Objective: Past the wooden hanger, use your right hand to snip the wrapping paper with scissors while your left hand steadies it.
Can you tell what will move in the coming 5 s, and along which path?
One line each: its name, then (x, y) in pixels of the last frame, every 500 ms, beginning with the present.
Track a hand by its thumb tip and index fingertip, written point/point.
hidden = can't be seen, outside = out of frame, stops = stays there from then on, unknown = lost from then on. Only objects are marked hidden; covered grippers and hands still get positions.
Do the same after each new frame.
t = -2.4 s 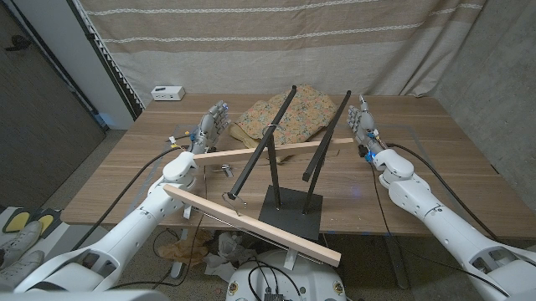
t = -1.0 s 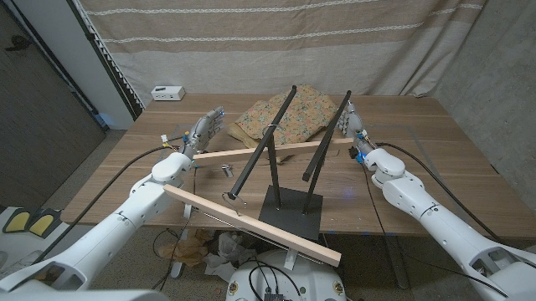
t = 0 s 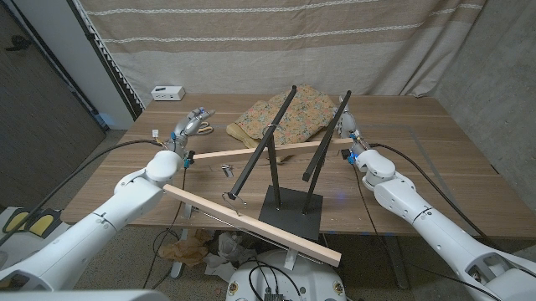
left robot hand: (214, 111)/(204, 109) (211, 111)/(200, 106) (208, 112)/(196, 104) (205, 112)/(192, 102) (198, 113)/(187, 103) (196, 115)/(185, 104) (194, 116)/(184, 104) (193, 118)/(183, 105) (193, 120)/(183, 107) (193, 122)/(184, 109) (194, 124)/(186, 111)
right robot hand: (341, 97)/(335, 109) (340, 96)/(334, 108) (338, 95)/(332, 107) (337, 93)/(331, 106) (336, 92)/(330, 104) (337, 90)/(330, 102) (337, 89)/(330, 101) (338, 88)/(330, 100) (344, 85)/(330, 98) (348, 85)/(332, 97) (350, 83)/(332, 95)

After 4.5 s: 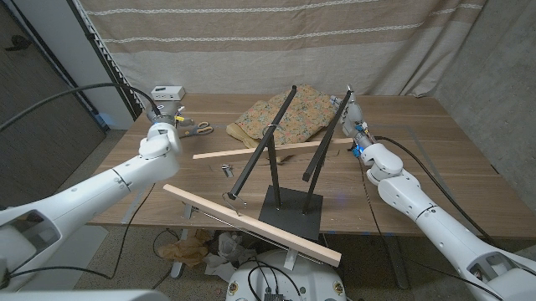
left robot hand: (193, 122)/(184, 109) (194, 124)/(186, 111) (195, 124)/(187, 112) (196, 124)/(186, 112) (196, 124)/(185, 113) (196, 125)/(184, 113) (195, 127)/(183, 116) (194, 130)/(181, 118) (194, 131)/(183, 120) (194, 132)/(188, 122) (194, 133)/(189, 124)

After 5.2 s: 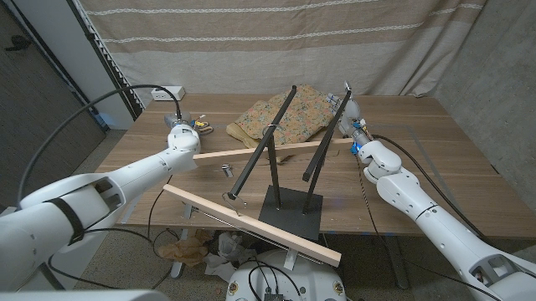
scissors with gray and yellow handles: (193, 131) (194, 130) (195, 130) (196, 130) (197, 130) (198, 131) (199, 131) (200, 132) (202, 132) (204, 134) (206, 137)
left robot hand: (194, 134)/(189, 125) (194, 134)/(190, 125) (194, 134)/(192, 126) (195, 134)/(193, 126) (196, 135)/(194, 126) (198, 135)/(195, 127) (200, 136)/(197, 128) (201, 137)/(199, 128) (204, 138)/(201, 130) (206, 141)/(203, 132) (208, 145)/(204, 135)

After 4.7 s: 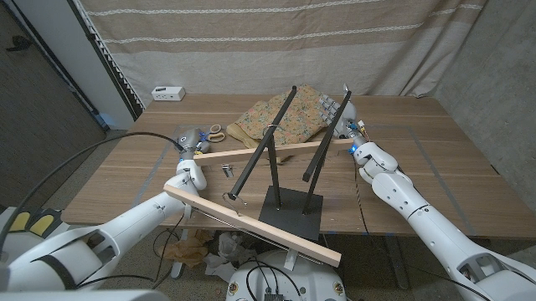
scissors with gray and yellow handles: (205, 135) (206, 138) (205, 132) (204, 125) (205, 118) (208, 110) (211, 102) (213, 96) (217, 91) (221, 87) (225, 84)
left robot hand: (207, 144)/(204, 134) (209, 145)/(204, 136) (207, 138)/(202, 129) (205, 130)/(199, 122) (208, 123)/(201, 115) (211, 115)/(204, 109) (214, 109)/(207, 103) (216, 103)/(211, 98) (221, 99)/(215, 93) (225, 95)/(218, 89) (229, 91)/(222, 84)
right robot hand: (345, 84)/(320, 97) (346, 84)/(321, 97) (347, 84)/(322, 97) (349, 84)/(323, 97) (349, 84)/(322, 96) (345, 83)/(319, 96) (341, 82)/(317, 96) (338, 82)/(315, 95) stops

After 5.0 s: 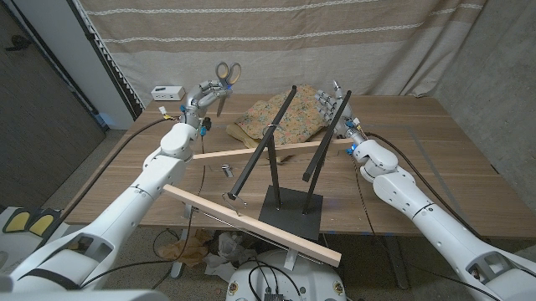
scissors with gray and yellow handles: (225, 84) (232, 81) (239, 79) (247, 80) (257, 83) (264, 86) (267, 88) (267, 86) (268, 82) (267, 77) (269, 73)
left robot hand: (229, 91)/(222, 84) (234, 89)/(228, 83) (239, 87)/(234, 81) (247, 88)/(242, 79) (255, 90)/(252, 80) (260, 92)/(259, 82) (262, 93)/(262, 84) (262, 91)/(261, 83) (260, 87)/(261, 79) (260, 82)/(260, 74) (263, 78)/(263, 69)
right robot hand: (334, 81)/(317, 93) (342, 78)/(326, 90) (348, 75)/(332, 87) (346, 74)/(332, 85) (342, 79)/(331, 89) (340, 82)/(331, 91) (341, 84)/(334, 92) (345, 85)/(339, 93) (345, 86)/(340, 93) stops

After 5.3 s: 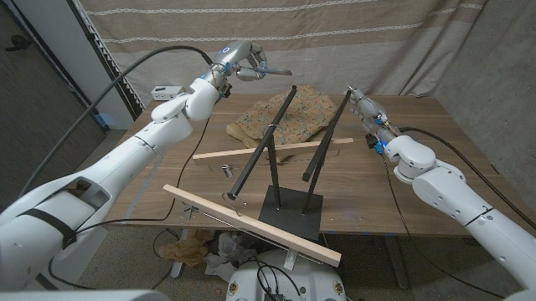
scissors with gray and yellow handles: (270, 71) (275, 73) (280, 75) (282, 76) (284, 76) (286, 77) (287, 77) (288, 78) (291, 79) stops
left robot hand: (264, 75)/(264, 67) (269, 77)/(270, 69) (274, 78)/(276, 70) (277, 78)/(278, 70) (278, 78)/(280, 70) (279, 78)/(281, 70) (279, 79)/(282, 71) (280, 80)/(283, 71) (282, 81)/(285, 72) stops
right robot hand: (348, 86)/(346, 93) (351, 85)/(349, 91) (356, 82)/(353, 90) (358, 79)/(354, 86) (357, 71)/(354, 78) (351, 64)/(350, 70) (342, 59)/(343, 65) (334, 59)/(337, 64) (329, 60)/(334, 65) (324, 61)/(330, 65) (321, 62)/(327, 66)

